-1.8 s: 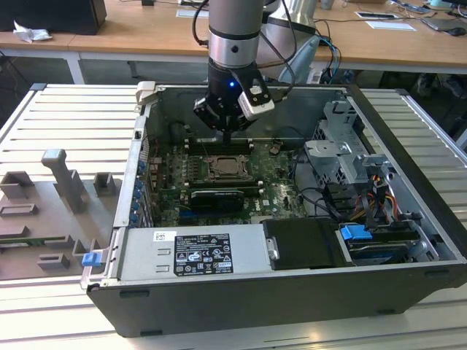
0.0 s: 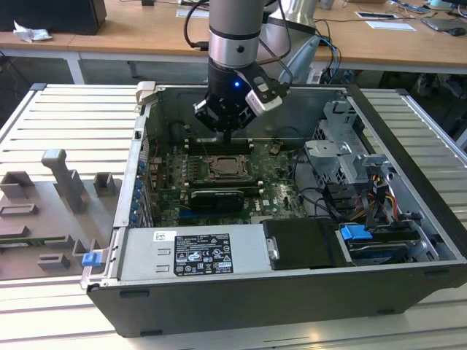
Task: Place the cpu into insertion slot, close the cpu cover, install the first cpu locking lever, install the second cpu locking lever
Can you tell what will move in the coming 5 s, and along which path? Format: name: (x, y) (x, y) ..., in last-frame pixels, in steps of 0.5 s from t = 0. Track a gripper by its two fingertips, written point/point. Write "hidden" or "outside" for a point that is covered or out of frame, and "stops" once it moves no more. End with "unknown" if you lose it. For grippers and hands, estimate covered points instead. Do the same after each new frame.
gripper: (226, 146)/(226, 147) (225, 147)/(225, 147) (220, 147)/(220, 147) (221, 147)/(220, 147) (218, 147)/(218, 147) (209, 147)/(208, 147) (196, 148)/(196, 148) (194, 146)/(194, 146) (193, 142)/(193, 142) (196, 142)/(195, 142) (198, 142)/(198, 142)

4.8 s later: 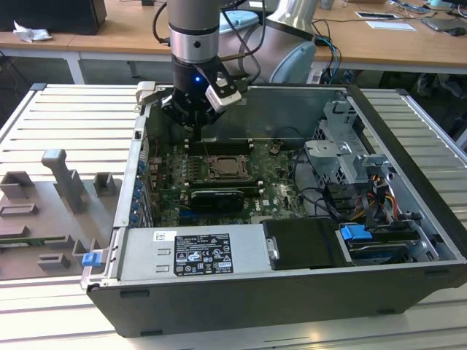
metal cpu locking lever: (206, 147) (210, 147) (214, 148) (218, 149) (222, 149) stops
gripper: (197, 142)/(197, 142) (199, 142)/(199, 142) (202, 142)/(202, 142) (207, 143)/(207, 143) (214, 143)/(214, 143) (217, 142)/(217, 142) (219, 141)/(218, 141) (219, 142)/(219, 142) (223, 143)/(222, 143) (224, 145)/(223, 145) (227, 146)/(227, 146)

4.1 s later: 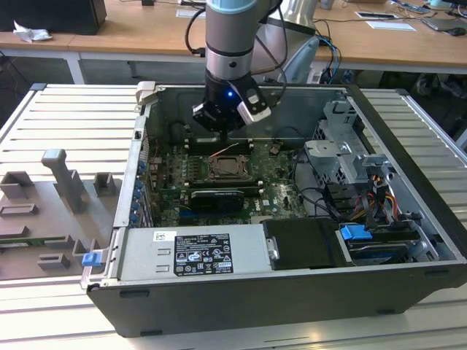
gripper: (223, 144)/(223, 144) (224, 145)/(224, 145) (227, 147)/(227, 147) (230, 149)/(229, 149) (232, 150)/(232, 150) (234, 153)/(233, 153) (234, 154)/(234, 154) (234, 155)/(234, 155) (234, 156)/(234, 156) (234, 151)/(234, 151) (235, 152)/(234, 152)

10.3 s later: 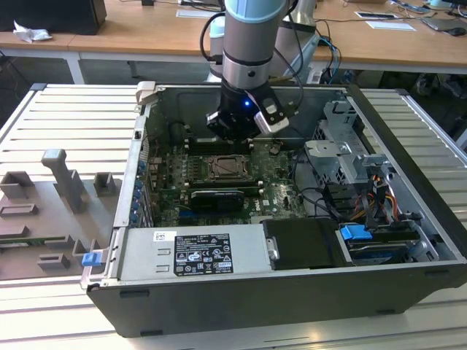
gripper: (236, 152)/(236, 152) (237, 154)/(236, 154) (237, 155)/(237, 155) (237, 157)/(237, 157) (237, 158)/(237, 159) (238, 157)/(237, 157) (238, 153)/(238, 153) (238, 158)/(238, 158) (239, 160)/(238, 160) (239, 163)/(238, 163) (238, 166)/(238, 166)

